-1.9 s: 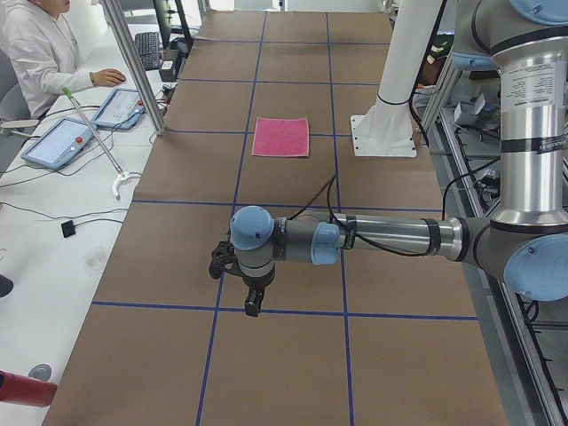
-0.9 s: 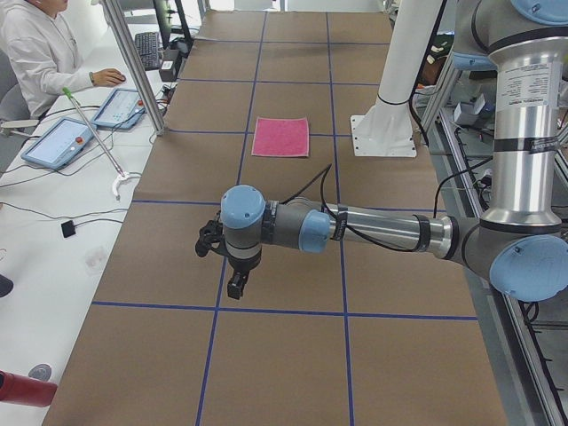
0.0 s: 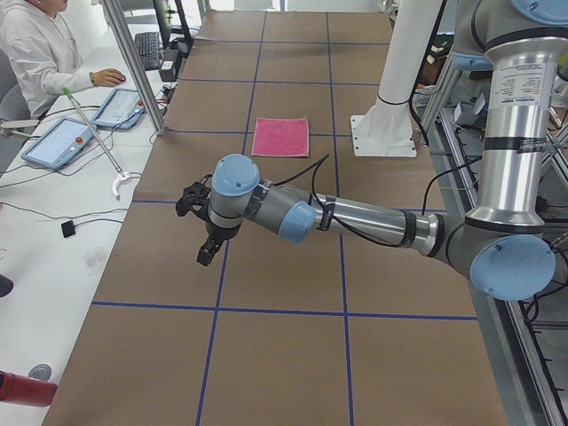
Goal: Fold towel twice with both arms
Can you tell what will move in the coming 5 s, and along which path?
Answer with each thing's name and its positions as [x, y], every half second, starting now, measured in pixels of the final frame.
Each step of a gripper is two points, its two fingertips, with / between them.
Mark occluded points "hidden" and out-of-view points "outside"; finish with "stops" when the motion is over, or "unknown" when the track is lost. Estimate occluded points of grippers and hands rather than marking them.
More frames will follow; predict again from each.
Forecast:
robot's left gripper: [207, 261]/[225, 235] [216, 228]/[230, 204] [241, 193]/[247, 169] [262, 167]/[263, 144] [281, 158]/[280, 137] [293, 153]/[291, 133] stops
robot's right gripper: outside [271, 3]/outside [271, 17]/[274, 13] [273, 38]/[278, 35] [282, 61]/[288, 59] [288, 85]/[297, 84] [293, 106]/[304, 104] [297, 115]/[306, 114] [302, 118]/[308, 117] stops

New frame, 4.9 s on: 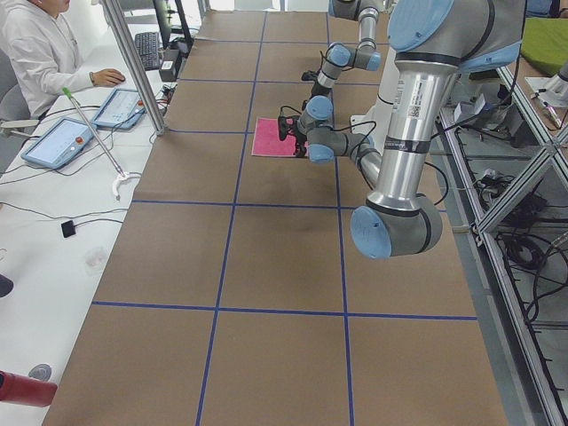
robot's left gripper: [295, 154]/[293, 133] [295, 154]/[293, 133] [301, 158]/[299, 138] [302, 156]/[300, 139] [301, 156]/[299, 141] [301, 157]/[300, 143] [304, 157]/[303, 143] [307, 157]/[305, 144] stops

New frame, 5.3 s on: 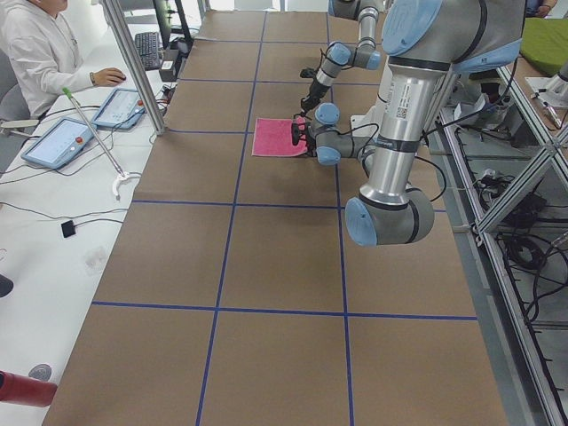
robot's left gripper: [308, 154]/[307, 147] [307, 152]/[307, 148] [308, 152]/[308, 148] [308, 149]/[308, 149] [310, 142]/[310, 142] [312, 137]/[312, 137] [304, 137]/[304, 137] [291, 136]/[291, 136] [276, 138]/[276, 138] [271, 143]/[271, 143] [270, 147]/[270, 147]
robot's right gripper: [301, 116]/[301, 116] [301, 116]/[302, 116] [301, 116]/[302, 116] [301, 116]/[301, 116] [302, 111]/[302, 111] [306, 108]/[306, 108] [292, 106]/[292, 106] [280, 105]/[280, 105] [273, 106]/[273, 106] [270, 108]/[270, 108] [269, 110]/[269, 110]

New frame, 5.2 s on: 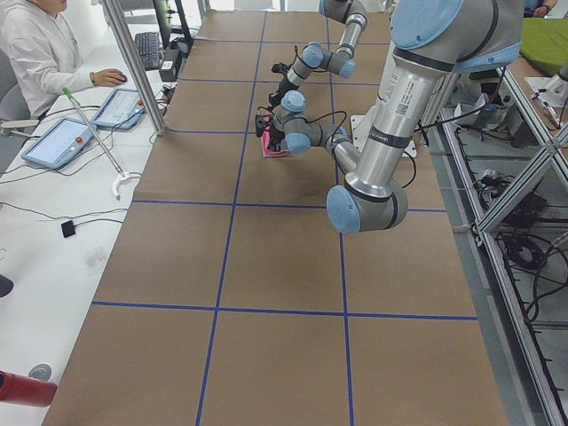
robot's left gripper: [270, 148]/[270, 148] [269, 150]/[269, 150] [268, 150]/[268, 148] [267, 153]/[266, 136] [270, 154]/[269, 135] [275, 157]/[270, 139] [284, 158]/[276, 141] [289, 158]/[282, 144] [288, 157]/[284, 149] stops
robot's right gripper: [269, 110]/[269, 110] [268, 111]/[268, 111] [265, 110]/[266, 110] [255, 104]/[266, 102] [251, 91]/[258, 85] [246, 74]/[250, 66] [244, 65]/[248, 57] stops

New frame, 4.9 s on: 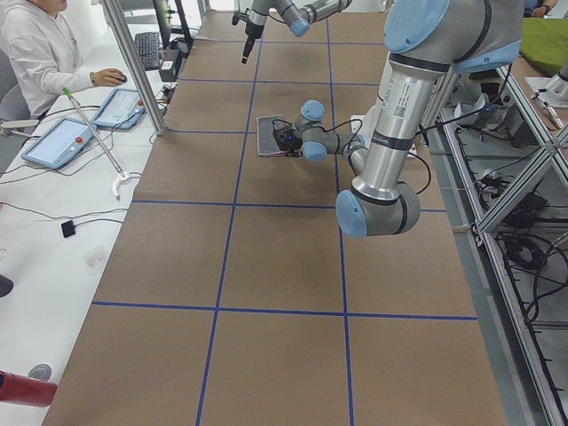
pink and grey towel: [272, 136] [272, 136] [273, 137] [277, 143] [279, 146] [281, 146] [281, 143] [280, 139] [280, 135] stops
robot's left gripper: [288, 156]/[285, 150] [287, 154]/[285, 151] [286, 151]/[286, 151] [287, 154]/[287, 154] [292, 163]/[292, 163] [292, 153]/[292, 153] [291, 141]/[291, 141] [289, 130]/[289, 129] [286, 120]/[286, 120] [285, 118]/[285, 118] [280, 117]/[280, 117]

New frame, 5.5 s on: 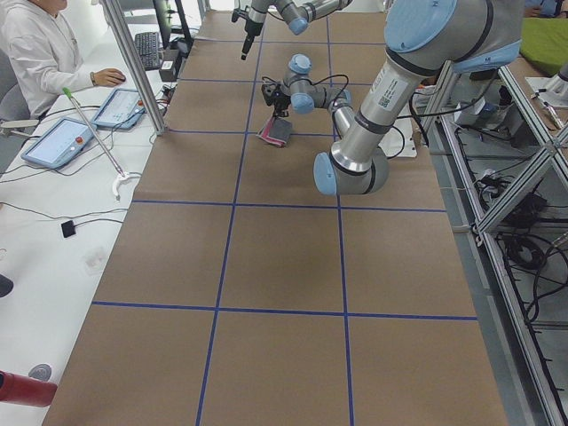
robot's left gripper: [274, 116]/[274, 116] [273, 115]/[273, 115] [272, 114]/[272, 114] [272, 116]/[271, 113] [271, 120]/[266, 104] [265, 119]/[264, 104] [250, 145]/[257, 131] [226, 202]/[239, 184] [227, 284]/[236, 254] [244, 318]/[252, 285] [247, 320]/[255, 287]
robot's right gripper: [243, 60]/[247, 52] [243, 60]/[247, 52] [243, 60]/[247, 52] [243, 60]/[247, 52] [243, 59]/[247, 51] [243, 49]/[246, 40] [251, 18]/[250, 9] [264, 2]/outside outside outside [267, 1]/outside

